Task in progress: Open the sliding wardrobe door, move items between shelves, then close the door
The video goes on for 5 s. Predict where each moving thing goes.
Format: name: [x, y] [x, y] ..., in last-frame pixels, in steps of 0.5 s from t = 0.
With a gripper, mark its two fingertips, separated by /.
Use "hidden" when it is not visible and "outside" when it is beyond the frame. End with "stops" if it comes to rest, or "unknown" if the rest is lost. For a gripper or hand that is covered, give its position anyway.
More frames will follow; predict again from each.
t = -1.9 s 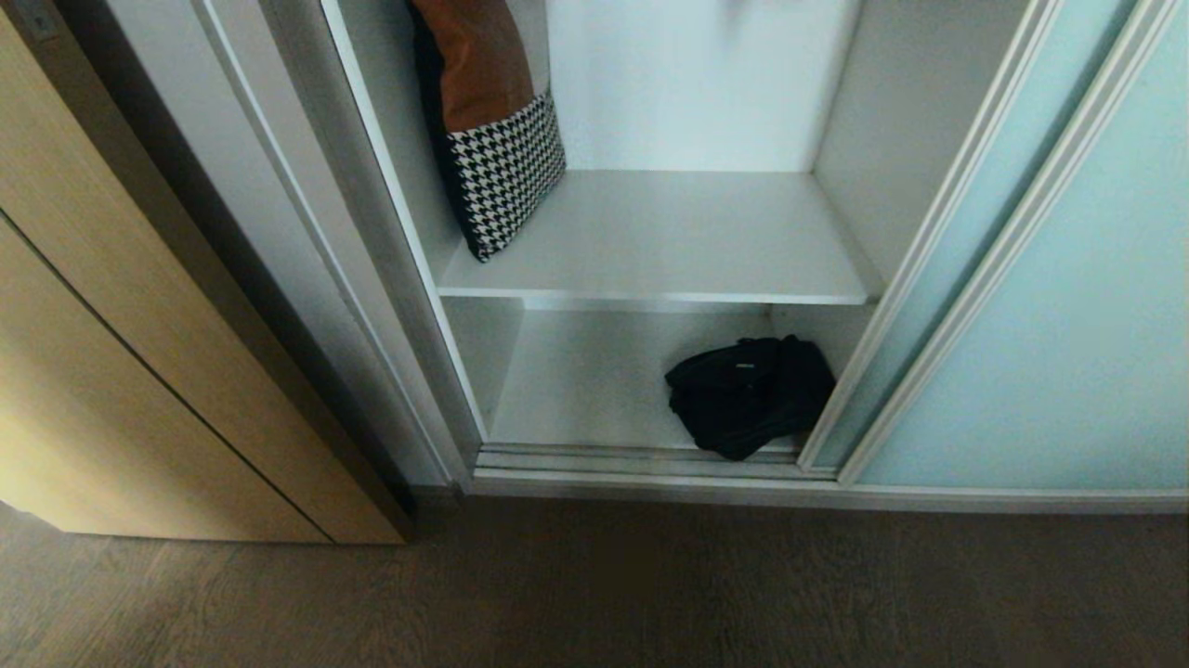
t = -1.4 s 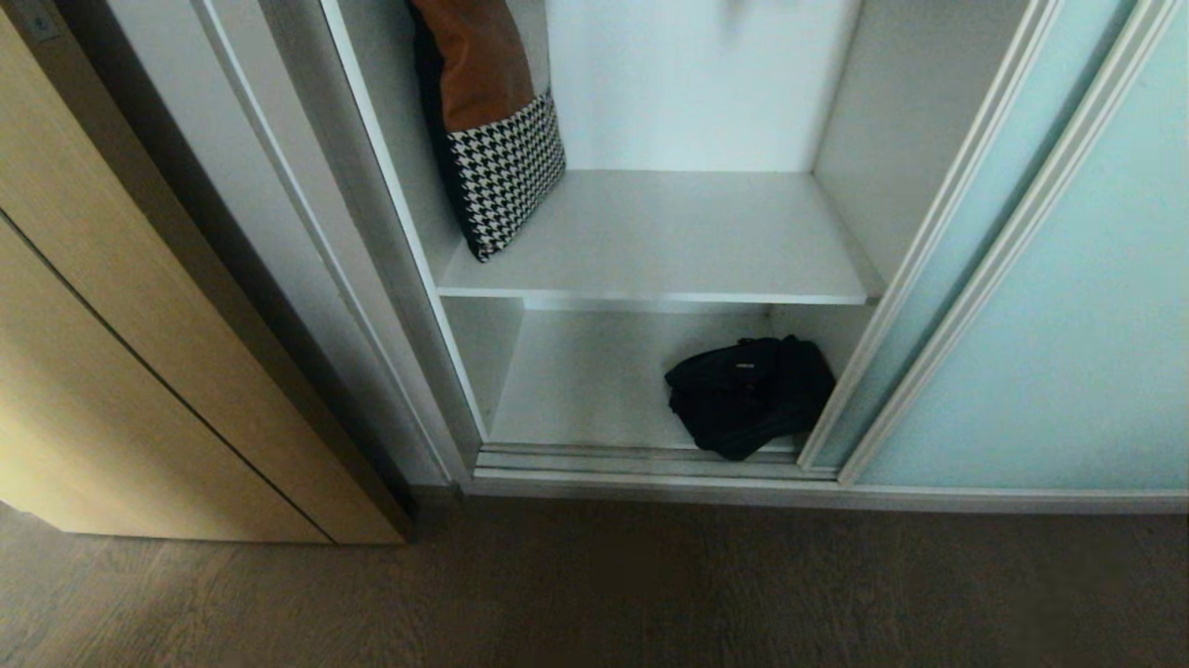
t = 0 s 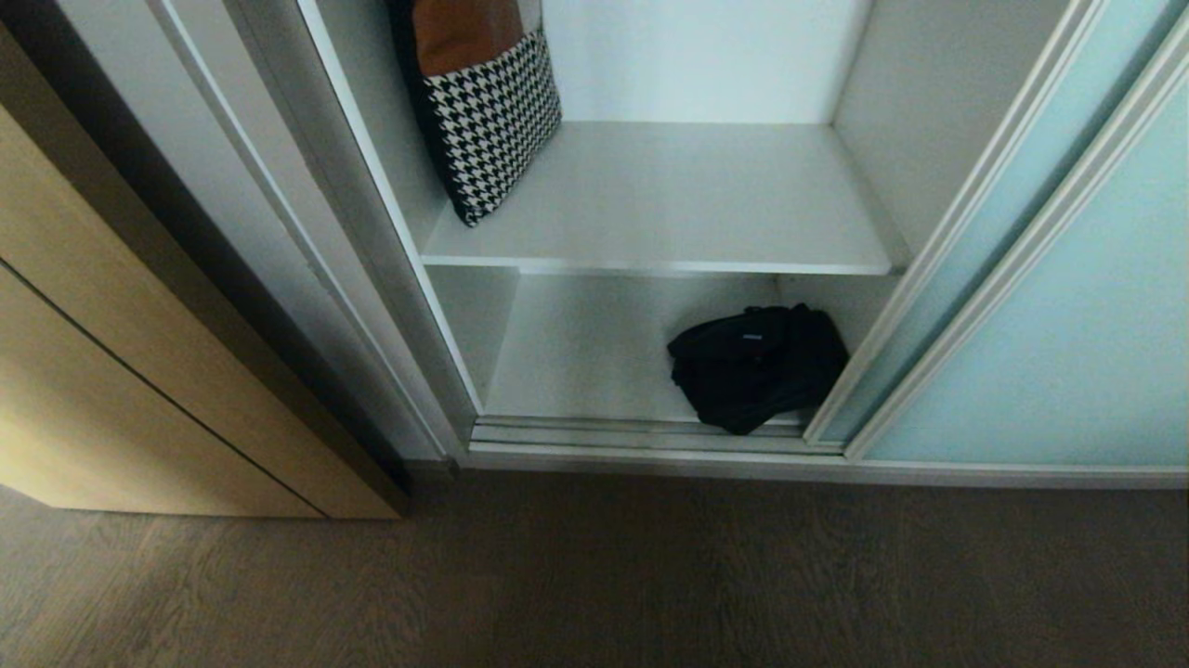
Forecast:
black fabric bag: [758, 366] [768, 334] [782, 299] [799, 261] [821, 221] [846, 181] [870, 147] [873, 143] [876, 167] [881, 207] [882, 215]

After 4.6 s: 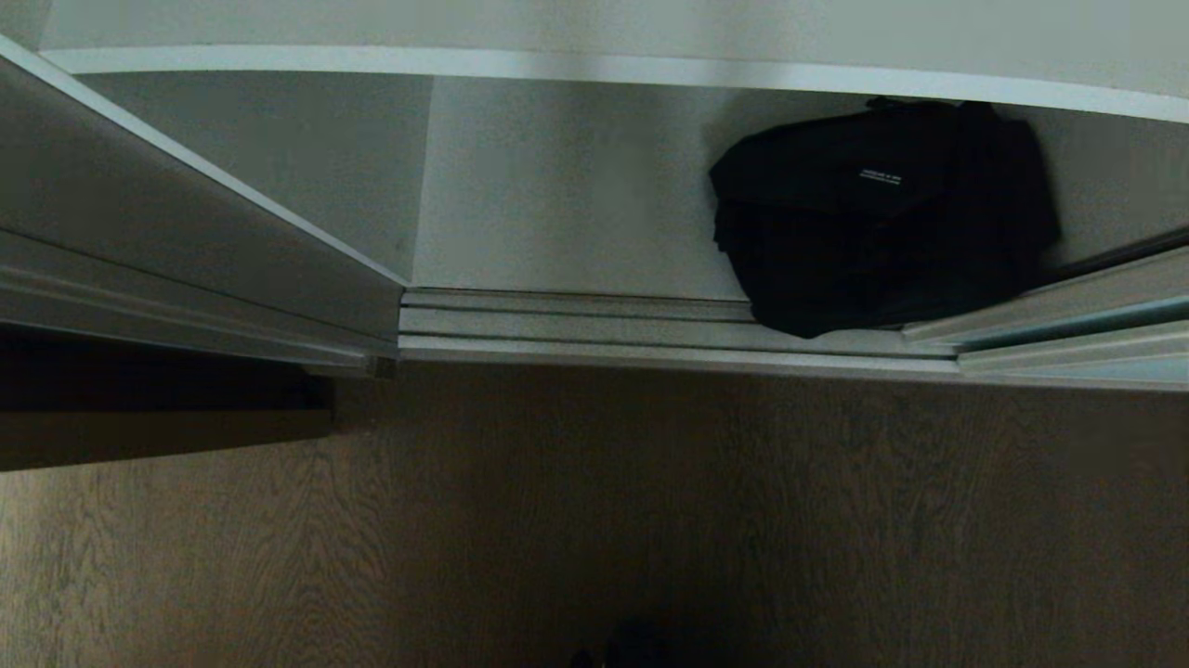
robot's left gripper: outside outside outside [294, 562]/[295, 562] [447, 476]/[448, 476] [554, 382]/[555, 382] [623, 325]/[624, 324] [677, 312]/[678, 312] [703, 312]/[704, 312] [670, 371]/[671, 371] [512, 340]/[514, 340]

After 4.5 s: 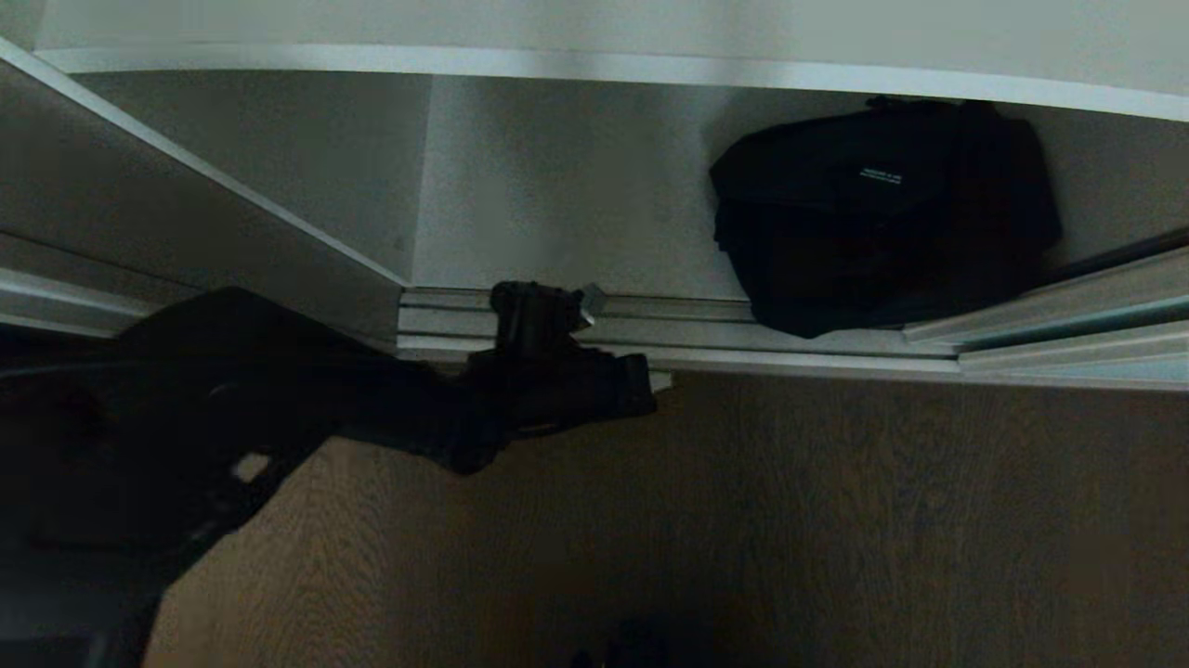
robot's left gripper: [664, 374]/[665, 374] [494, 335]/[495, 336] [19, 435]/[21, 435] outside outside outside outside outside stops

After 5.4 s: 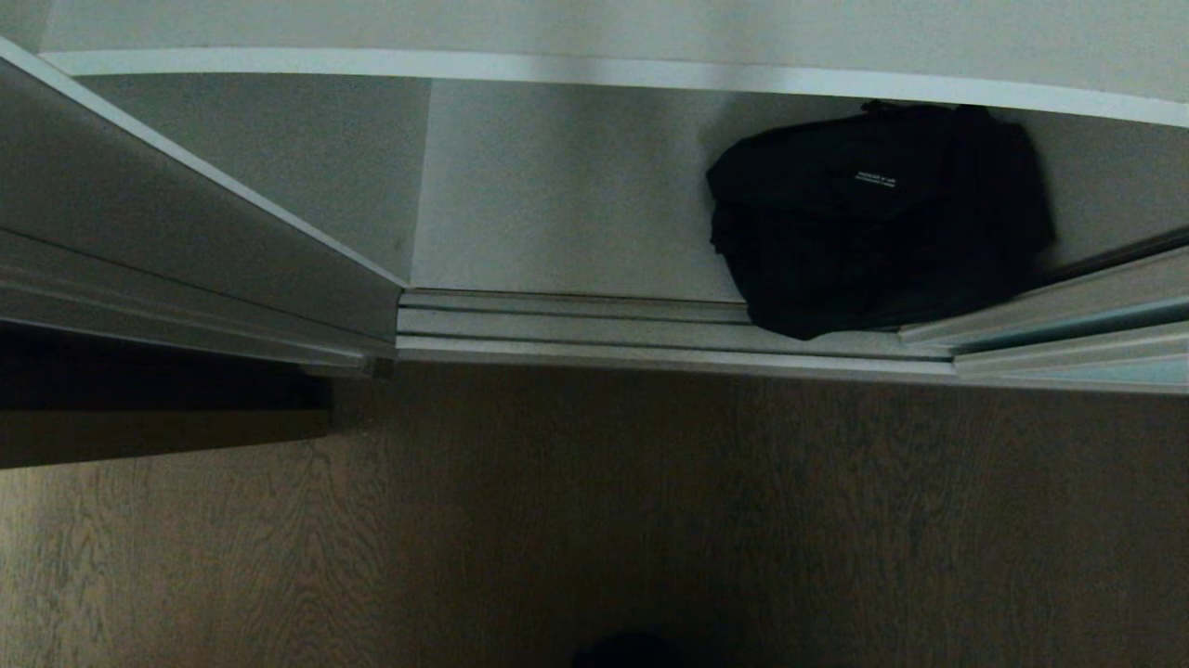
black fabric bag: [879, 217] [927, 216] [975, 216] [1007, 215] stops
robot's right gripper: outside outside outside outside outside outside outside [1142, 542]/[1144, 541] [1069, 503]/[1071, 504] [1083, 446]/[1085, 446] [1076, 416]/[1078, 417]

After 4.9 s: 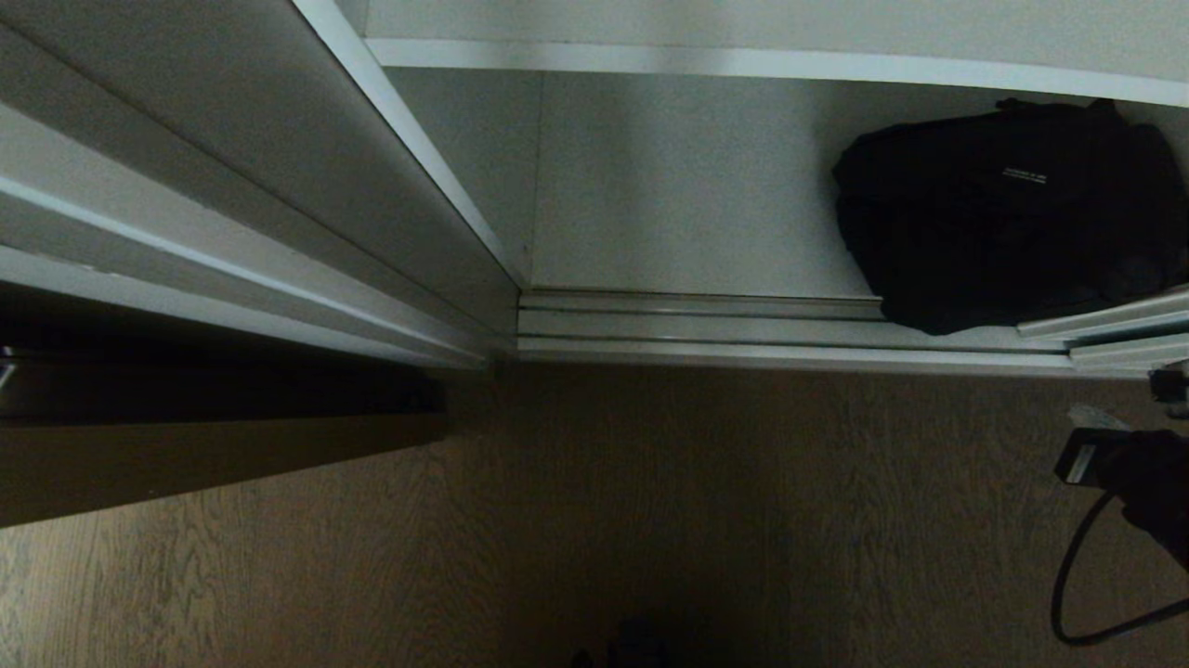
robot's right gripper: [1083, 418]/[1085, 418] [1055, 375]/[1057, 376] [1031, 349]/[1061, 357] [1015, 302]/[1079, 328] [1009, 284]/[1070, 325] [981, 280]/[1031, 327] [984, 276]/[1022, 316] [997, 308]/[999, 310] [1002, 304]/[1003, 305] [1035, 283]/[1037, 284] [1070, 253]/[1072, 254]

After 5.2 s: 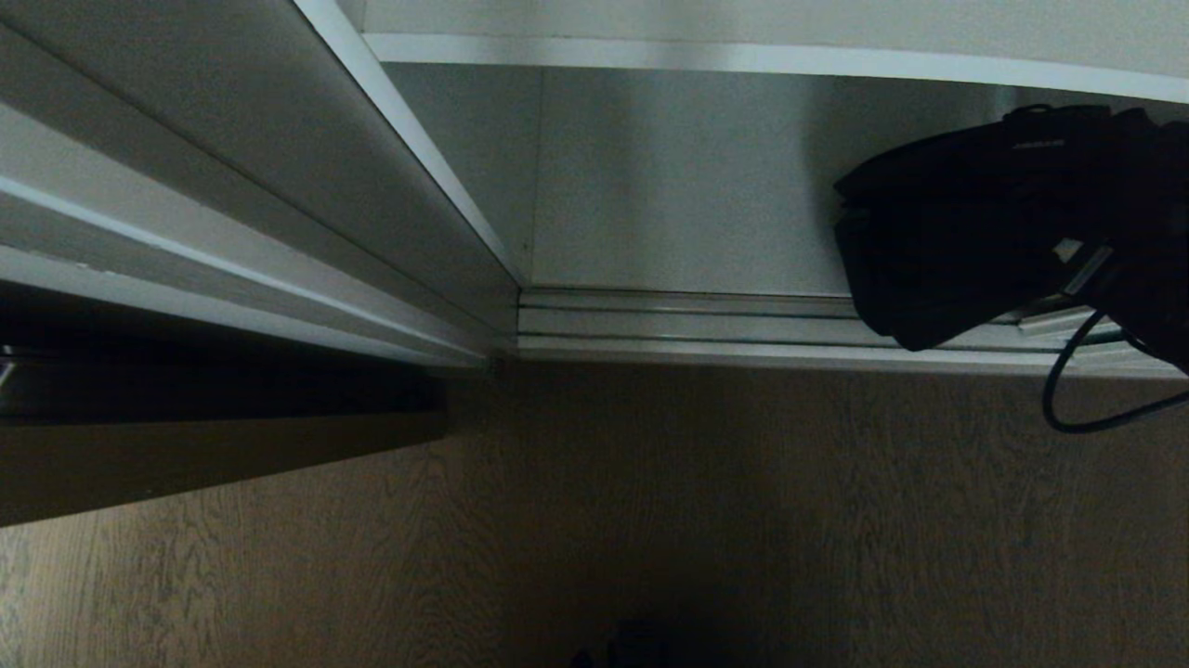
black fabric bag: [1018, 221] [1039, 247] [1052, 306] [1080, 360] [1106, 410] [1113, 439] [1120, 467] [1121, 475] [1116, 481] stops
robot's right gripper: [1087, 242]/[1090, 243] [1151, 237]/[1154, 239] outside outside outside outside outside outside outside outside outside

